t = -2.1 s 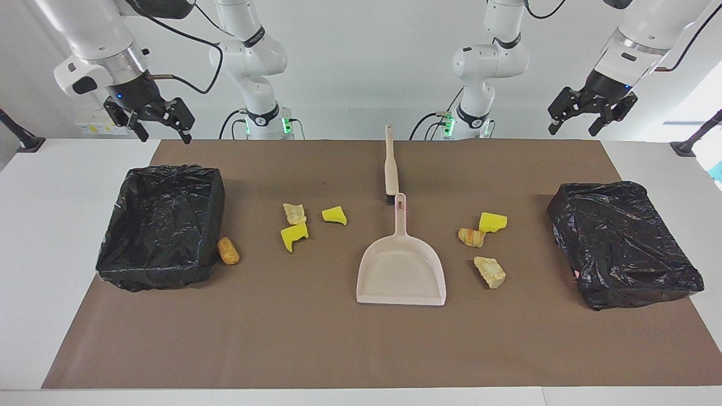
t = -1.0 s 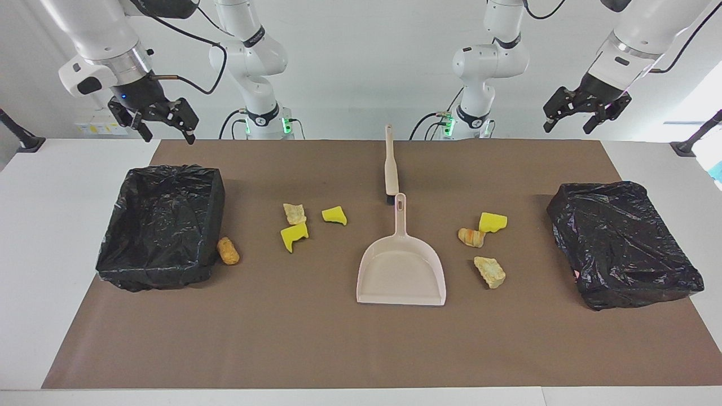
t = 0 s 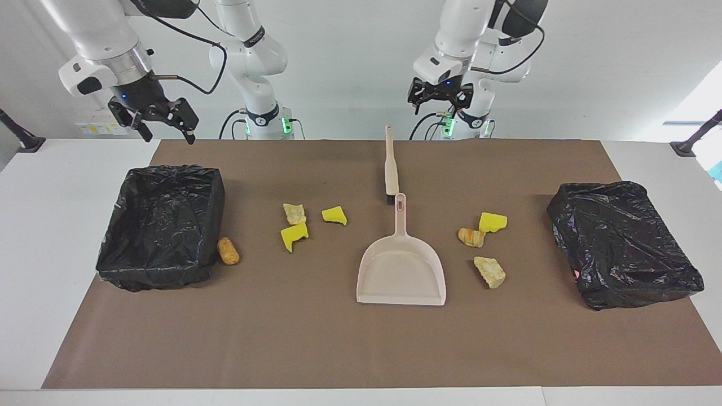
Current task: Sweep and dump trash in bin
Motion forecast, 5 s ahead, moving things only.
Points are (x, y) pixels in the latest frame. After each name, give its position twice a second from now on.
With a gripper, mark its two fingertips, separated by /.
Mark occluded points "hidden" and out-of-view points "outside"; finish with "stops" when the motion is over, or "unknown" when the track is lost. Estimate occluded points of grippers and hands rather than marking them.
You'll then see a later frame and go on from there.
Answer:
beige hand brush: (390, 168) (390, 168) (390, 168) (390, 168) (390, 168) (390, 168) (392, 166) (423, 162) (497, 176) (525, 197) (546, 214)
robot's left gripper: (417, 113)/(449, 116) (384, 140)/(412, 143) (380, 148)/(406, 150) (377, 144)/(403, 146) (377, 142)/(402, 144) (380, 143)/(402, 145) (388, 143)/(395, 144) (409, 131)/(417, 131) (483, 137)/(492, 137) (537, 180)/(547, 180) (534, 184)/(543, 184)
robot's right gripper: (151, 139)/(191, 142) (151, 139)/(191, 142) (151, 139)/(191, 142) (150, 139)/(189, 142) (148, 138)/(187, 141) (152, 142)/(192, 144) (174, 165)/(214, 166) (191, 181)/(230, 181) (234, 205)/(271, 206) (331, 223)/(365, 225) (380, 224)/(411, 227)

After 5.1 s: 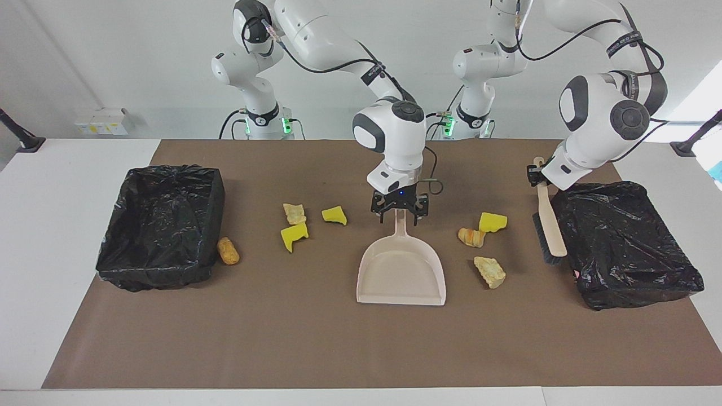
pink dustpan: (400, 263) (400, 263) (397, 262) (394, 259) (398, 255) (386, 250) (376, 245) (378, 241) (381, 240) stops
beige hand brush: (548, 217) (547, 215) (547, 215) (544, 213) (538, 210) (531, 210) (517, 211) (492, 212) (469, 210) (468, 204) (478, 205)
yellow sponge chunk: (493, 222) (493, 222) (493, 222) (493, 222) (493, 222) (493, 222) (487, 222) (468, 221) (445, 220) (433, 220) (433, 219)
small striped croissant: (470, 237) (470, 237) (470, 237) (470, 237) (470, 237) (470, 237) (468, 238) (461, 240) (455, 239) (448, 238) (448, 238)
robot's left gripper: (534, 184)/(543, 184) (533, 184)/(542, 184) (532, 184)/(541, 184) (527, 183)/(535, 182) (521, 180)/(529, 179) (515, 182)/(523, 180) (504, 180)/(512, 179) (475, 185)/(482, 184) (445, 185)/(453, 184) (454, 171)/(461, 170) (463, 176)/(470, 175)
robot's right gripper: (383, 222)/(413, 225) (393, 219)/(413, 221) (393, 217)/(403, 218) (387, 216)/(397, 216) (370, 215)/(379, 211) (336, 220)/(342, 212) (335, 228)/(339, 219) (331, 240)/(330, 231) (335, 249)/(334, 241) stops

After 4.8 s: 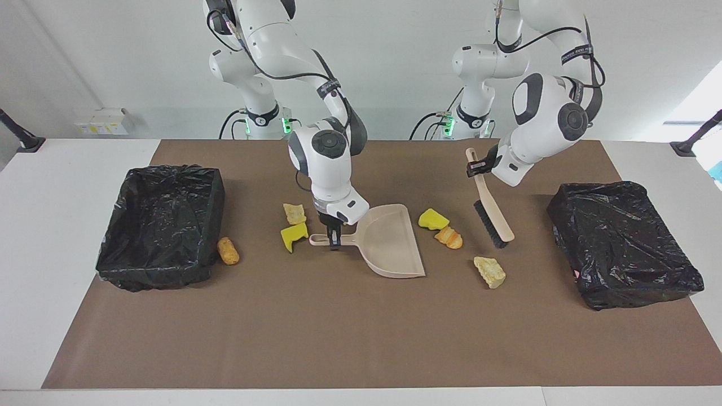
pink dustpan: (382, 240) (387, 236) (389, 235) (389, 235) (389, 235) (389, 235) (389, 235) (388, 236) (388, 237) (370, 241) (324, 234)
beige hand brush: (489, 205) (456, 204) (437, 199) (454, 204) (508, 214) (522, 245) (501, 239) (455, 213) (443, 193) (474, 174) (446, 165)
yellow sponge chunk: (433, 220) (432, 218) (413, 212) (403, 214) (403, 214) (403, 214) (403, 214) (404, 215) (404, 216) (390, 221) (349, 212)
small striped croissant: (449, 238) (446, 237) (429, 232) (407, 238) (407, 238) (407, 238) (407, 238) (407, 240) (401, 241) (384, 245) (341, 238)
large pale bread chunk: (490, 272) (490, 272) (490, 272) (490, 272) (490, 272) (490, 272) (475, 263) (434, 250) (414, 255) (396, 261) (351, 254)
robot's left gripper: (469, 175)/(476, 174) (442, 174)/(449, 173) (425, 170)/(432, 170) (419, 168)/(427, 168) (494, 179)/(503, 179) (525, 216)/(534, 218) (502, 209)/(511, 212) (456, 181)/(464, 184) (449, 161)/(457, 164) (484, 131)/(493, 132) (438, 127)/(447, 128)
robot's right gripper: (335, 249)/(334, 241) (341, 238)/(341, 229) (344, 235)/(345, 226) (344, 235)/(344, 226) (344, 235)/(344, 226) (344, 235)/(344, 226) (344, 235)/(344, 226) (344, 235)/(344, 227) (343, 235)/(344, 227) (331, 240)/(332, 231) (275, 224)/(278, 214)

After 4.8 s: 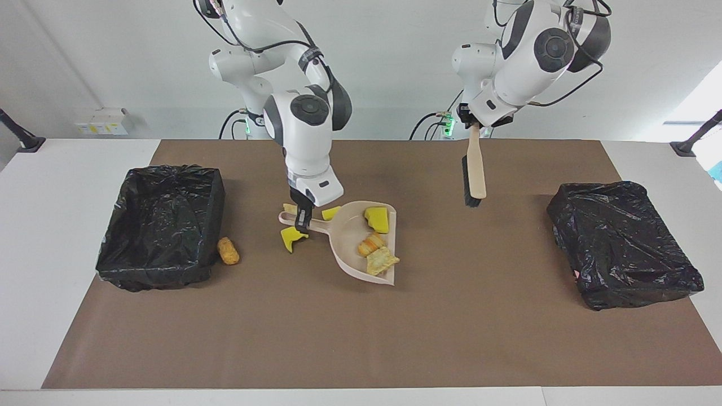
pink dustpan: (354, 240) (287, 226) (187, 212) (123, 196) (109, 198) (81, 186) (65, 174) (90, 180) (132, 196) (192, 219) (252, 252)
beige hand brush: (474, 166) (414, 164) (388, 181) stops
yellow sponge chunk: (377, 219) (316, 203) (220, 191) (161, 176) (157, 191) (150, 199) (149, 201) (149, 201) (149, 201) hidden (149, 201)
small striped croissant: (370, 245) (306, 230) (206, 217) (147, 205) (152, 218) (167, 226) (170, 227) (170, 227) (170, 227) hidden (170, 227)
large pale bread chunk: (381, 261) (315, 247) (209, 236) (152, 219) (173, 225) (188, 224) (191, 223) (191, 223) (191, 223) hidden (191, 223)
robot's left gripper: (467, 126)/(476, 128) (404, 134)/(412, 134) (379, 155)/(386, 154) (378, 157)/(385, 157) (374, 161)/(393, 158) (389, 168)/(416, 162) (431, 166)/(459, 161) (464, 169)/(494, 171) (512, 149)/(544, 153) (548, 139)/(586, 142) (549, 139)/(587, 142)
robot's right gripper: (304, 233)/(306, 224) (231, 216)/(235, 207) (128, 204)/(135, 195) (55, 181)/(61, 171) (39, 182)/(44, 171) (7, 165)/(11, 153) outside (7, 151)/(12, 140) (61, 174)/(67, 165) (128, 192)/(136, 184) (207, 203)/(219, 198)

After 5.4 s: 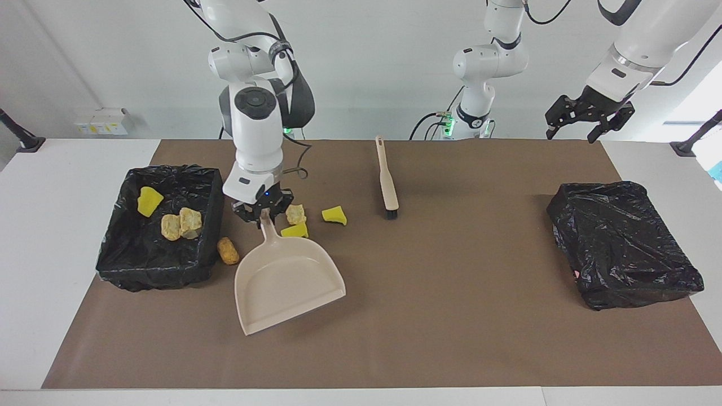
pink dustpan: (285, 279) (346, 296) (379, 302) (394, 298) stops
beige hand brush: (387, 182) (387, 182) hidden hidden (387, 182) (387, 182) (387, 182) (387, 182) (387, 182) (382, 180) (348, 178)
robot's left gripper: (551, 136)/(589, 139) (557, 131)/(596, 133) (559, 133)/(599, 135) (559, 133)/(599, 135) (559, 133)/(599, 135) (559, 133)/(599, 135) (559, 133)/(599, 135) (559, 133)/(599, 135) (537, 138)/(578, 141) (459, 189)/(497, 193) (408, 235)/(442, 238)
robot's right gripper: (259, 226)/(271, 223) (329, 245)/(340, 244) (372, 252)/(383, 252) (380, 245)/(405, 246) (361, 222)/(395, 223) (357, 184)/(389, 187) (360, 170)/(389, 171) (368, 166)/(396, 167) (375, 161)/(396, 161) (378, 162)/(387, 162) (351, 150)/(359, 150)

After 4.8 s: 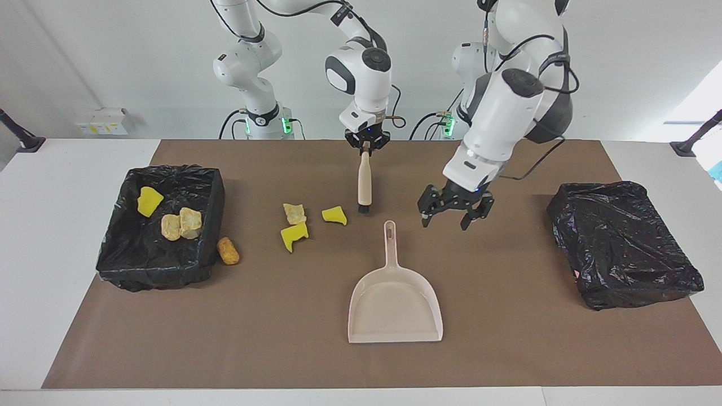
pink dustpan: (395, 299) (395, 299) (395, 299) (390, 299) (396, 285) (420, 252) (434, 213) (435, 206) stops
beige hand brush: (364, 176) (311, 183) (246, 208) (236, 231) (260, 229) (254, 226) (226, 236) (283, 230) (270, 222) (245, 230) (276, 226)
orange-brown nugget: (228, 250) (228, 250) (228, 250) (223, 251) (228, 250) (228, 251) (230, 252) (255, 241) (256, 245) (255, 247) (289, 235)
notched yellow sponge piece: (293, 236) (293, 236) (293, 236) (293, 236) (293, 236) (293, 236) (293, 236) (307, 234) (313, 233) stops
robot's left gripper: (428, 223)/(464, 225) (388, 238)/(420, 242) (376, 241)/(407, 246) (386, 244)/(402, 246) (407, 231)/(417, 235) (472, 199)/(481, 207) (479, 180)/(485, 189) (481, 180)/(485, 188) (480, 181)/(484, 189) (477, 180)/(482, 189) (474, 181)/(478, 190)
robot's right gripper: (363, 155)/(371, 156) (318, 153)/(326, 155) (250, 180)/(259, 183) (233, 210)/(241, 211) (276, 201)/(285, 202) (232, 200)/(241, 201) (221, 209)/(230, 210) (273, 205)/(282, 205) (268, 191)/(277, 191) (236, 205)/(245, 205) (267, 201)/(275, 199)

